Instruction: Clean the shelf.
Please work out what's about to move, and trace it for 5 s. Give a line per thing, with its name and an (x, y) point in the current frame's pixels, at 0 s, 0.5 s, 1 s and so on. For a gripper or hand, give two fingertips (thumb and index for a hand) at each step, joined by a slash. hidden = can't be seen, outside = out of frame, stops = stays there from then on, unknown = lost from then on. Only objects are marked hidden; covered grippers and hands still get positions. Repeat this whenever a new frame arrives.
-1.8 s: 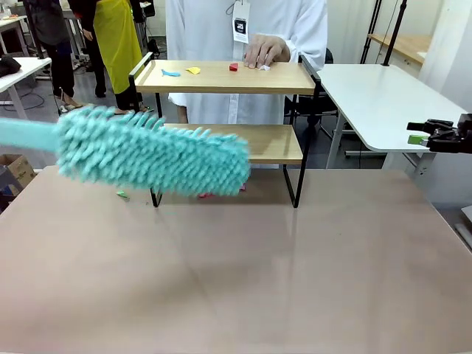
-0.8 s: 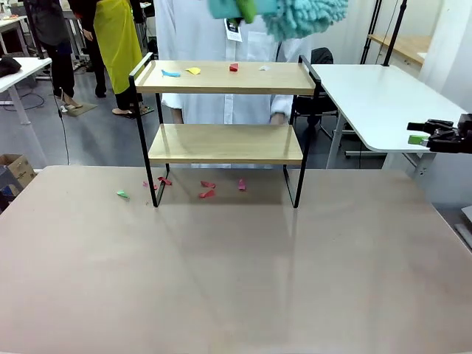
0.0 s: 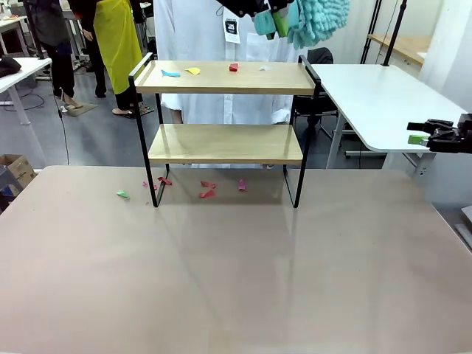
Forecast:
turquoise microfiber duster: (306, 16) (289, 31) (290, 58) (286, 68) (270, 58) (207, 52) (143, 46) (109, 41) (130, 24) (164, 16) (171, 65)
blue paper scrap: (170, 73) (170, 73) (170, 73) (170, 73) (170, 73) (144, 110) (118, 147) (102, 172) (101, 178) stops
yellow paper scrap: (193, 70) (193, 70) (193, 70) (193, 70) (193, 70) (170, 127) (147, 183) (130, 227) (124, 241) stops
red paper scrap: (233, 67) (233, 67) (233, 67) (233, 67) (233, 67) (178, 93) (123, 120) (81, 150) (66, 173) stops
white paper scrap: (264, 68) (264, 68) hidden hidden (251, 74) (206, 117) (161, 159) (135, 193) (136, 205) stops
robot's left gripper: (284, 29)/(276, 31) (283, 56)/(275, 57) (289, 78)/(282, 79) (287, 95)/(280, 96) (269, 83)/(262, 84) (208, 82)/(201, 83) (143, 85)/(136, 84) (117, 51)/(108, 50) (125, 50)/(116, 49) (137, 27)/(129, 27) (81, 78)/(77, 77)

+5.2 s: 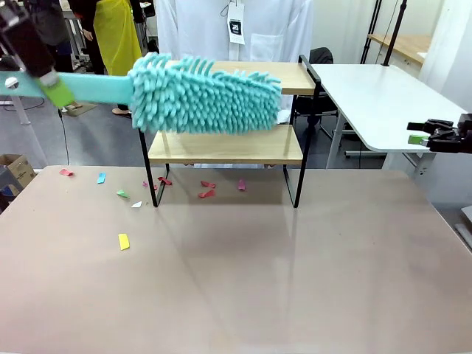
turquoise microfiber duster: (162, 94) (133, 164) (103, 189) (103, 190) (103, 190) (103, 190) (103, 190) (103, 190) (103, 190) (103, 190) (127, 195)
human hand on the right: (265, 159)/(266, 167) (265, 159)/(266, 167) (265, 159)/(266, 167) (263, 157)/(264, 166) (260, 153)/(260, 163) (242, 153)/(238, 164) (229, 159)/(226, 173) (225, 162)/(224, 177) stops
robot's left gripper: (67, 100)/(65, 98) (31, 147)/(31, 143) (1, 174)/(2, 169) (2, 175)/(3, 170) (2, 175)/(3, 170) (2, 175)/(3, 170) (2, 175)/(3, 170) (2, 175)/(3, 170) (2, 175)/(3, 170) (2, 175)/(3, 170) (19, 182)/(20, 178)

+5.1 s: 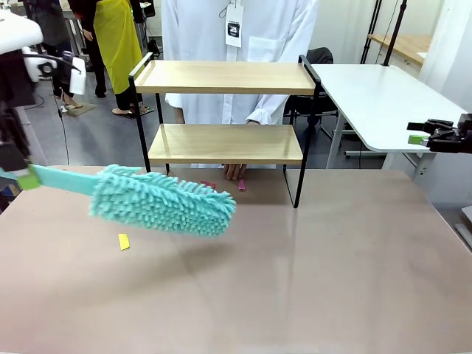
turquoise microfiber duster: (133, 196) (190, 198) (227, 198) (233, 196) (246, 193) (265, 194) (268, 196) (261, 198) (237, 199) (194, 198) (158, 195)
human hand on the right: (225, 162)/(225, 177) (249, 160)/(250, 171) (263, 159)/(265, 167) (263, 159)/(265, 167) (263, 159)/(265, 167) outside outside outside outside (264, 159)/(265, 167) (263, 159)/(265, 167)
robot's left gripper: (35, 187)/(36, 183) (127, 208)/(125, 205) (181, 221)/(177, 219) (184, 216)/(180, 214) (216, 223)/(211, 221) (247, 227)/(242, 226) (246, 231)/(242, 231) (248, 235)/(243, 234) (222, 236)/(218, 235) (179, 238)/(174, 237) (142, 228)/(136, 227)

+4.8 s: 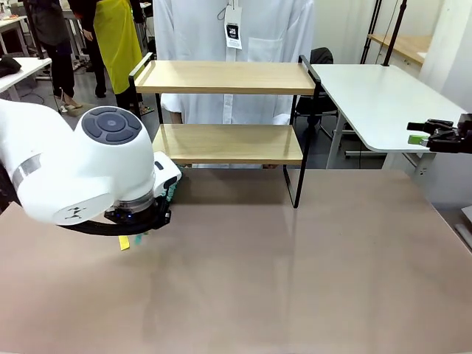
turquoise microfiber duster: (161, 195) (155, 193) (186, 188) (230, 190) (231, 196) (179, 212) (126, 228) (99, 237) (97, 240) (100, 238) (118, 230)
robot's left gripper: (149, 232)/(144, 231) (148, 225)/(142, 224) (172, 217)/(167, 216) (197, 218)/(192, 216) (190, 219)/(187, 217) (123, 220)/(121, 217) outside outside outside outside (2, 228)/(3, 223)
robot's right gripper: (408, 127)/(410, 138) (408, 127)/(410, 138) (408, 127)/(409, 138) (408, 127)/(409, 138) (408, 127)/(409, 138) (408, 127)/(409, 138) (408, 127)/(410, 138) (408, 127)/(410, 138) (408, 127)/(410, 138) (408, 127)/(410, 138) (408, 103)/(422, 117)

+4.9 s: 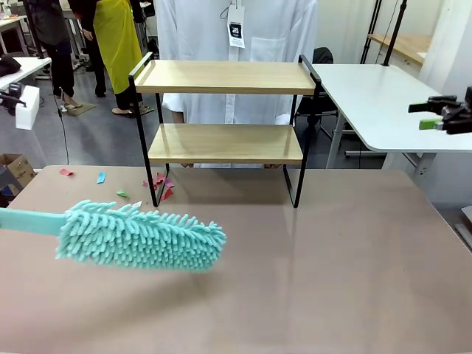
turquoise microfiber duster: (111, 233) (147, 218) (190, 193) (205, 195) (218, 197) (222, 200) (225, 204) stops
robot's left gripper: outside (36, 226)/(38, 220) (86, 205)/(87, 200) (87, 206)/(88, 201) (130, 209)/(131, 204) (139, 213)/(140, 209) stops
robot's right gripper: (409, 109)/(420, 123) (377, 108)/(397, 120) (341, 143)/(355, 159) (341, 145)/(356, 162) (336, 157)/(348, 175) (328, 165)/(339, 183) (321, 181)/(333, 199) (308, 194)/(319, 212) (290, 191)/(301, 209) (272, 200)/(281, 215) (270, 202)/(275, 210)

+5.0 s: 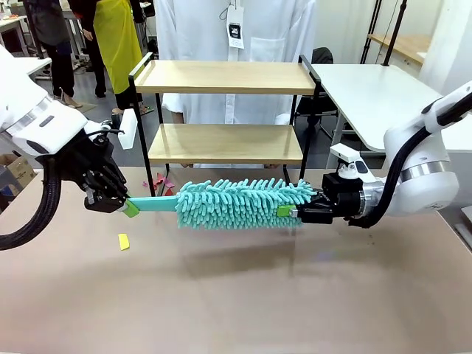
turquoise microfiber duster: (223, 204) (223, 204) (223, 204) (223, 204) (223, 204) (223, 201) (242, 159) (289, 66) (363, 37) (426, 37) (419, 95)
robot's left gripper: (136, 213)/(137, 208) (136, 213)/(137, 208) (134, 219)/(136, 200) (124, 217)/(130, 187) (72, 162)/(71, 138) (35, 150)/(32, 129) stops
robot's right gripper: (270, 202)/(275, 210) (270, 204)/(272, 207) (270, 203)/(272, 206) (270, 204)/(272, 207) (270, 204)/(272, 207) (270, 204)/(272, 207) (280, 174)/(282, 177) (337, 72)/(337, 74) (417, 28)/(413, 28) outside/(470, 48) (452, 101)/(447, 100)

